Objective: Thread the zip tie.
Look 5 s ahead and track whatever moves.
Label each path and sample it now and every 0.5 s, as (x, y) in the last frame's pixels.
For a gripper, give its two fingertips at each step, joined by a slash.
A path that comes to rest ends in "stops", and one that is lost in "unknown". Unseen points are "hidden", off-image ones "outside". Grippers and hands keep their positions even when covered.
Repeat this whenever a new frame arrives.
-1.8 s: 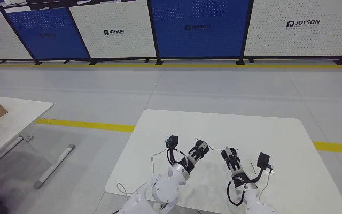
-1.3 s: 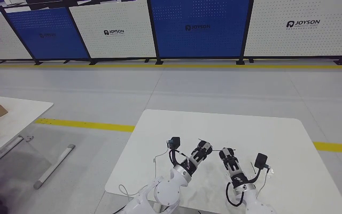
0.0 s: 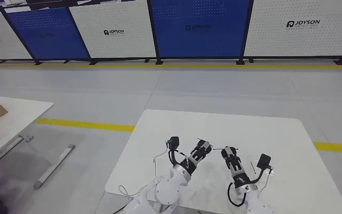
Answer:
black zip tie: (206, 142) (205, 145) (204, 146) (203, 148) (203, 148) (202, 148) (201, 146) (201, 148) (202, 149) stops
black zip tie: (226, 149) (226, 149) (225, 149) (224, 149) (223, 149) (220, 147) (217, 144) (219, 145) (221, 148) stops

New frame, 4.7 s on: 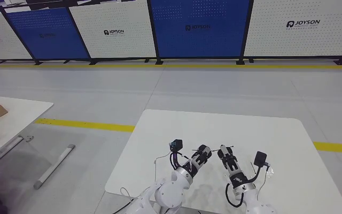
black zip tie: (203, 150) (203, 150) (204, 151) (205, 148) (205, 147) (203, 148) (203, 149) (203, 149) (204, 149) (208, 146) (207, 146)

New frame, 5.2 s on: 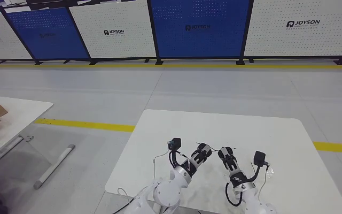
black zip tie: (206, 146) (206, 146) (204, 145) (200, 141) (196, 137) (195, 137) (196, 138) (198, 140) (200, 142) (202, 144) (203, 146)
black zip tie: (223, 150) (223, 150) (220, 147) (216, 141) (211, 134) (210, 133) (211, 135) (214, 136) (217, 140) (219, 143) (219, 146)
robot's left gripper: (209, 145)/(209, 145) (208, 146)/(210, 144) (209, 145)/(209, 145) (202, 140)/(203, 140) (200, 136)/(200, 136) (196, 133)/(196, 133) (199, 136)/(199, 136) (201, 137)/(201, 137) (204, 141)/(204, 141) (206, 143)/(206, 143) (207, 145)/(207, 144)
robot's right gripper: (222, 147)/(222, 147) (221, 147)/(221, 147) (221, 147)/(221, 147) (217, 145)/(221, 152) (218, 146)/(224, 156) (215, 148)/(234, 152) (206, 154)/(231, 152) (207, 152)/(229, 150) (207, 149)/(219, 147) (207, 148)/(217, 146) (208, 148)/(213, 147)

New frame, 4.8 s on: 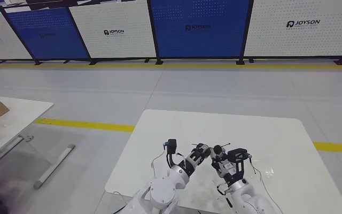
black zip tie: (204, 146) (203, 146) (202, 144) (201, 144) (203, 146) (203, 147) (203, 146) (202, 143) (202, 141) (202, 141) (200, 140)
black zip tie: (221, 147) (217, 144) (219, 143) (218, 142) (219, 145) (218, 146) (217, 147) (213, 146) (211, 147) (210, 148) (208, 146)
robot's left gripper: (207, 144)/(207, 144) (206, 144)/(206, 144) (205, 143)/(206, 142) (205, 143)/(205, 142) (206, 144)/(206, 144) (207, 145)/(207, 145) (207, 144)/(207, 143) (206, 140)/(206, 140) (206, 138)/(206, 138) stops
robot's right gripper: (208, 148)/(215, 147) (211, 148)/(211, 147) (210, 149)/(210, 149) (206, 150)/(217, 147) (209, 148)/(214, 147) (211, 148)/(211, 148) (211, 148)/(211, 148) (211, 149)/(211, 149) (212, 150)/(212, 150) (207, 152)/(211, 151) (201, 155)/(216, 150)

